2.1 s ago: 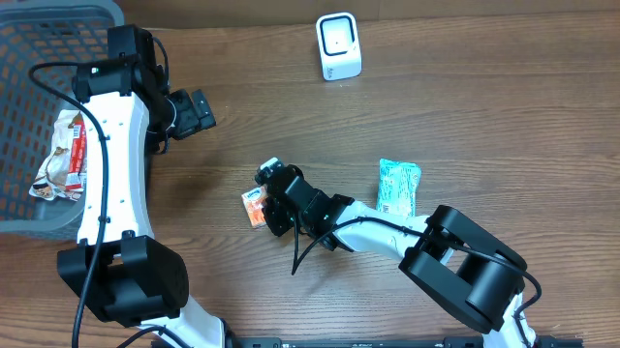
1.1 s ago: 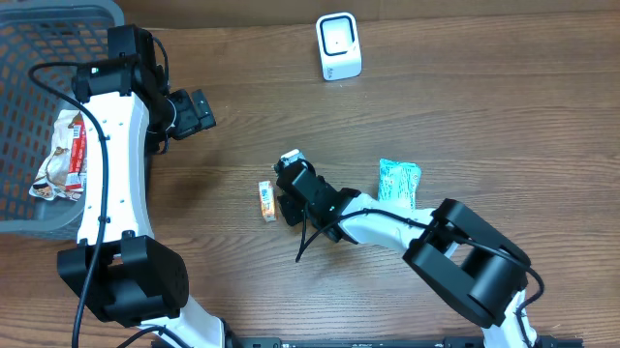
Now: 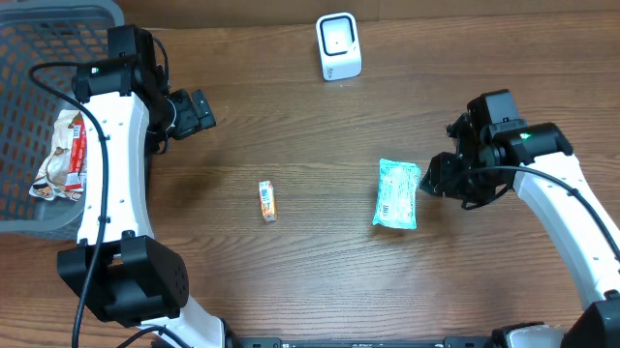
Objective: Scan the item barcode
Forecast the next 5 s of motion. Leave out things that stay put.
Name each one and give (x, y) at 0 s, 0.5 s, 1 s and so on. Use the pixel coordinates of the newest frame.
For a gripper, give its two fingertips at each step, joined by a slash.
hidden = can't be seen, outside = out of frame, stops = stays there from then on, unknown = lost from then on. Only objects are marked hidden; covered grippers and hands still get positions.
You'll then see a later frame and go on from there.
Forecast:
teal wipes pack: (396, 194) (396, 194) (396, 194) (396, 194) (394, 194) (395, 195) (395, 195) (357, 180) (321, 187) (320, 197) (321, 198)
robot's right gripper: (423, 188)/(445, 191) (415, 190)/(435, 193) (413, 186)/(433, 189) (409, 194)/(428, 197) (403, 192)/(419, 195) (405, 193)/(420, 195) (409, 194)/(410, 194) (376, 165)/(376, 165) (325, 192)/(325, 192) (318, 194)/(335, 190) (314, 170)/(335, 166)

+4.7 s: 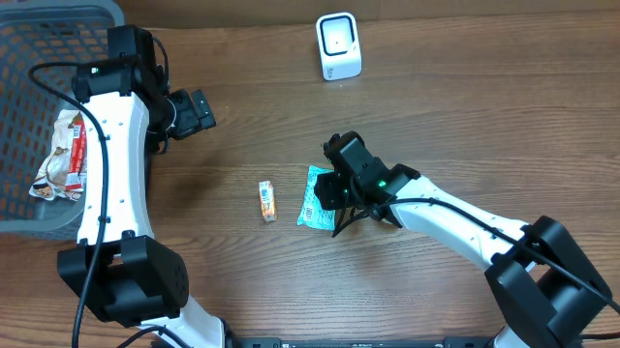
teal wipes pack: (321, 198) (321, 198) (321, 198) (321, 198) (321, 198) (321, 198) (321, 198) (321, 198) (321, 198) (339, 199) (350, 200)
robot's right gripper: (317, 191)/(336, 187) (338, 173)/(361, 170) (383, 186)/(425, 189) (373, 192)/(419, 194) (374, 195)/(419, 198) (376, 198)/(421, 200) (352, 157)/(398, 161) (315, 154)/(316, 154) (315, 196)/(315, 196) (343, 197)/(345, 197) (261, 181)/(298, 172)

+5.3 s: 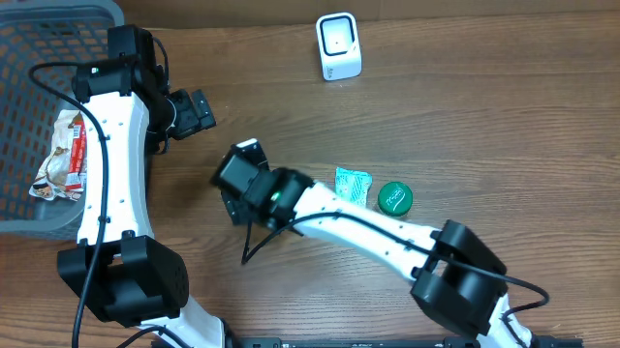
robot's left gripper: (165, 146)/(210, 124) (165, 146)/(210, 124) (165, 146)/(210, 124) (165, 146)/(210, 124) (165, 146)/(210, 124) (165, 146)/(210, 124) (165, 146)/(210, 124) (165, 146)/(210, 124) (165, 146)/(210, 124) (165, 146)/(210, 124) (171, 130)/(214, 107)
robot's right gripper: (237, 201)/(272, 187) (250, 202)/(276, 191) (278, 201)/(281, 200) (327, 190)/(331, 190) (323, 192)/(337, 190) (311, 183)/(336, 178) (382, 128)/(413, 130) (465, 135)/(502, 141) (448, 137)/(499, 139) stops

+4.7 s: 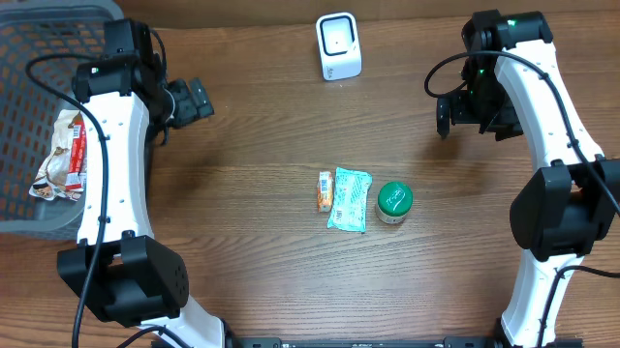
beige and brown snack bag: (66, 157) (66, 157) (66, 157) (66, 157) (66, 157) (65, 155) (64, 152) (62, 152) (40, 110) (37, 78) (182, 137)
red coffee stick sachet: (77, 155) (77, 155) (77, 155) (77, 155) (77, 155) (76, 153) (75, 150) (73, 148) (44, 113) (29, 82) (139, 104)
robot's left gripper: (163, 132)/(208, 110) (163, 111)/(209, 91) (34, 32)/(103, 11) outside/(13, 58) (27, 131)/(73, 109) (61, 152)/(102, 135) (74, 160)/(109, 147) (91, 150)/(91, 150) (69, 128)/(69, 128) (21, 68)/(21, 67) (155, 83)/(155, 83)

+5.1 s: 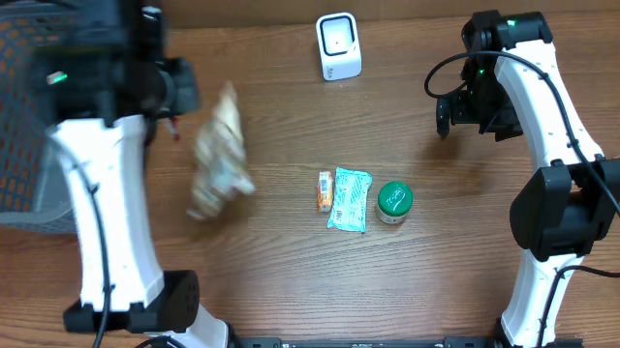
beige and brown snack bag: (220, 155) (250, 179) (252, 178) (253, 180) (247, 174) stops
red coffee stick sachet: (169, 112) (239, 151) (258, 176) (254, 181) (249, 175) stops
robot's left gripper: (177, 95)/(178, 95) (240, 151)/(245, 150) (229, 174)/(273, 166) (236, 197)/(279, 189) (220, 185)/(264, 186) (211, 142)/(259, 136) (199, 144)/(246, 133) stops
robot's right gripper: (445, 137)/(496, 138) (445, 138)/(496, 139) (445, 138)/(496, 139) (445, 138)/(496, 139) (446, 138)/(496, 139) (445, 138)/(496, 139) (445, 137)/(496, 138) (436, 131)/(467, 134) (459, 120)/(501, 133) (394, 176)/(441, 188) (378, 188)/(422, 199)

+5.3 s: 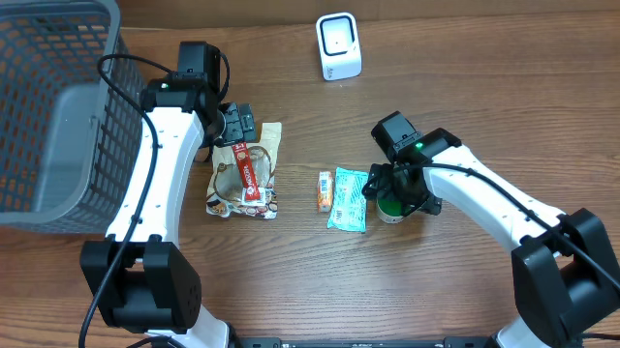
green-lidded jar: (393, 202) (394, 203) (405, 202) (399, 202) (377, 203) (356, 204) (366, 196) (377, 173) (368, 106) (358, 39) (344, 17)
robot's right gripper: (376, 195)/(419, 204) (375, 204)/(414, 212) (391, 216)/(421, 221) (366, 196)/(392, 210) (343, 198)/(365, 221) (337, 198)/(358, 223) (334, 192)/(354, 216) (373, 174)/(399, 189) (376, 117)/(408, 118) (354, 29)/(388, 25) (331, 26)/(359, 19)

